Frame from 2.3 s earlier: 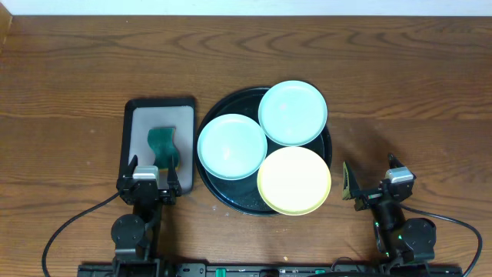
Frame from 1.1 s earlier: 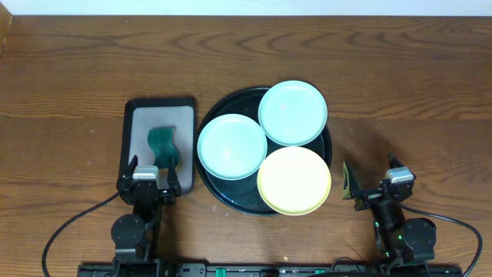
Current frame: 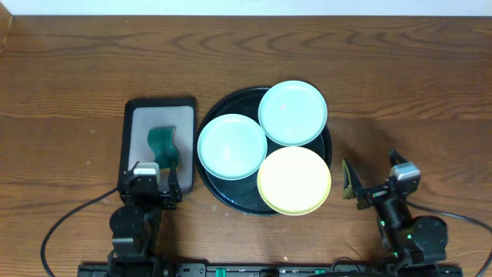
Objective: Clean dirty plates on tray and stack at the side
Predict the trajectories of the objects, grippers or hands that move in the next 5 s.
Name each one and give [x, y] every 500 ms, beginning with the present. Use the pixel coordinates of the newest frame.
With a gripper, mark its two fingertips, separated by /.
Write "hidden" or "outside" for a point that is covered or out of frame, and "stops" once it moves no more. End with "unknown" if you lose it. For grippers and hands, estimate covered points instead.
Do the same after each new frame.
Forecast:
robot's left gripper: [141, 163]/[172, 163] [129, 140]/[164, 140] [134, 128]/[168, 126] [145, 137]/[175, 133] [124, 133]/[157, 126] [122, 133]/[155, 126] [122, 132]/[155, 124] [142, 135]/[164, 131] [153, 149]/[169, 146] [157, 149]/[173, 145] [162, 151]/[169, 149]
robot's right gripper: [345, 159]/[386, 149] [343, 128]/[384, 118] [335, 115]/[374, 108] [302, 113]/[324, 111] [266, 130]/[281, 131] [261, 142]/[269, 142] [264, 146]/[264, 146] stops

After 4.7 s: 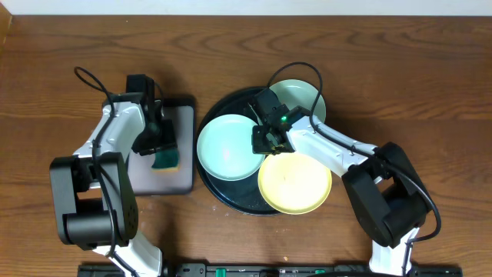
green and yellow sponge: [164, 149] [164, 151] [164, 151] [159, 142] [168, 140] [211, 142] [221, 142] [231, 142] [225, 152] [230, 142] [218, 148]
robot's left gripper: [158, 149]/[173, 146] [164, 151]/[165, 150] [163, 148]/[165, 148] [157, 138]/[158, 138] [169, 136]/[171, 135] [209, 140]/[211, 139] [224, 141]/[226, 141] [229, 139]/[231, 138] [230, 151]/[232, 151] [225, 139]/[227, 139] [218, 149]/[220, 149]

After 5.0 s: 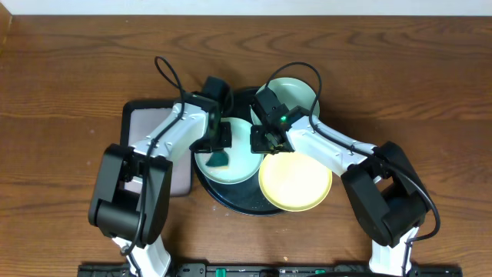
green and yellow sponge: [218, 148] [230, 145] [211, 141] [174, 129] [156, 128] stops
mint green plate: [229, 151] [228, 146] [228, 145] [228, 145] [231, 145] [235, 137] [235, 125] [235, 112] [244, 134] [283, 107] [362, 106]
robot's left gripper: [218, 149]/[220, 149] [230, 141]/[232, 141] [209, 140]/[211, 140] [173, 119]/[175, 119] [148, 122]/[150, 121] stops
robot's right gripper: [262, 145]/[262, 145] [262, 144]/[262, 144] [261, 144]/[261, 144] [260, 145]/[260, 145] [260, 134]/[260, 134] [263, 126]/[263, 126] [253, 114]/[253, 114] [255, 111]/[255, 111] [267, 121]/[267, 121] [307, 96]/[307, 96] [416, 112]/[416, 112]

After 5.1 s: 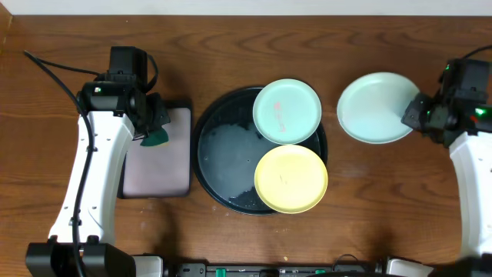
green and yellow sponge: [155, 129] [155, 129] [155, 129] [155, 129] [155, 129] [155, 129] [155, 129] [158, 129] [171, 133] [192, 148] [206, 148]
mint green plate: [379, 108] [367, 131] [364, 135] stops
yellow plate: [291, 178] [291, 178] [291, 178] [291, 178] [289, 179] [275, 176] [253, 168] [242, 164] [242, 164] [239, 164] [236, 162]
robot's left gripper: [148, 122]/[150, 121] [148, 122]/[150, 121] [148, 122]/[150, 121] [148, 122]/[150, 121] [148, 122]/[150, 121] [148, 122]/[150, 121] [148, 122]/[150, 121] [148, 122]/[150, 121] [171, 130]/[173, 129] [191, 140]/[193, 140] [207, 143]/[209, 142]
robot's right gripper: [419, 117]/[419, 117] [403, 138]/[403, 138] [380, 141]/[398, 148] [328, 156]/[345, 156] [319, 173]/[326, 173] [314, 175]/[314, 175] [278, 161]/[278, 161] [267, 161]/[278, 163] [265, 156]/[276, 157] [269, 159]/[273, 160] [268, 162]/[268, 162]

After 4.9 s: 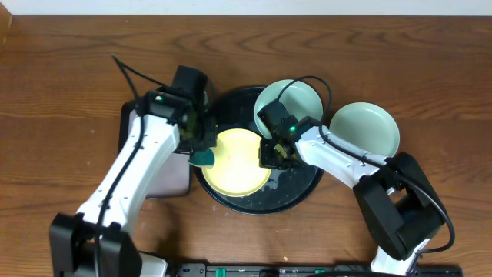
green and yellow sponge: [203, 148] [218, 148] [226, 158] [236, 160] [231, 161] [227, 168] [220, 163] [229, 164] [224, 153] [211, 140] [192, 133]
yellow plate: [236, 162] [235, 161] [234, 161] [234, 160] [232, 159] [232, 159] [232, 159] [232, 160] [232, 160] [234, 160] [248, 158]
robot's left gripper: [203, 142]/[206, 142] [219, 146]/[221, 146] [232, 156]/[234, 156] [234, 155]/[236, 155] [222, 159]/[224, 159] [243, 157]/[244, 158] [216, 152]/[218, 152] [233, 167]/[234, 167] [226, 151]/[228, 151] [203, 128]/[206, 127] [177, 122]/[179, 121]
robot's right gripper: [269, 162]/[269, 162] [268, 162]/[268, 162] [267, 161]/[267, 161] [265, 159]/[265, 159] [265, 159]/[265, 159] [265, 159]/[265, 159] [265, 159]/[265, 159] [265, 158]/[265, 158] [265, 159]/[265, 159] [264, 159]/[264, 159] [273, 149]/[273, 149]

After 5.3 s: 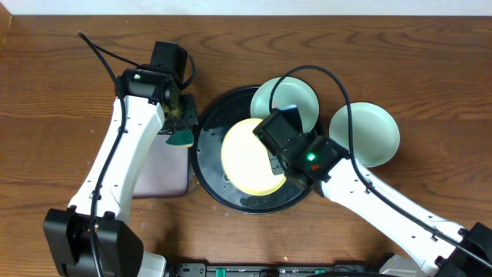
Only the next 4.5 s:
yellow plate: [257, 157] [270, 140] [278, 126] [271, 137] [278, 142] [313, 139] [348, 135] [362, 134] stops
robot's right gripper: [289, 146]/[289, 146] [299, 135]/[299, 135] [300, 127]/[300, 127] [297, 135]/[297, 135] [312, 133]/[312, 133] [388, 129]/[388, 129] [398, 141]/[399, 141] [377, 124]/[398, 132] [322, 74]/[343, 76] [313, 97]/[323, 96]

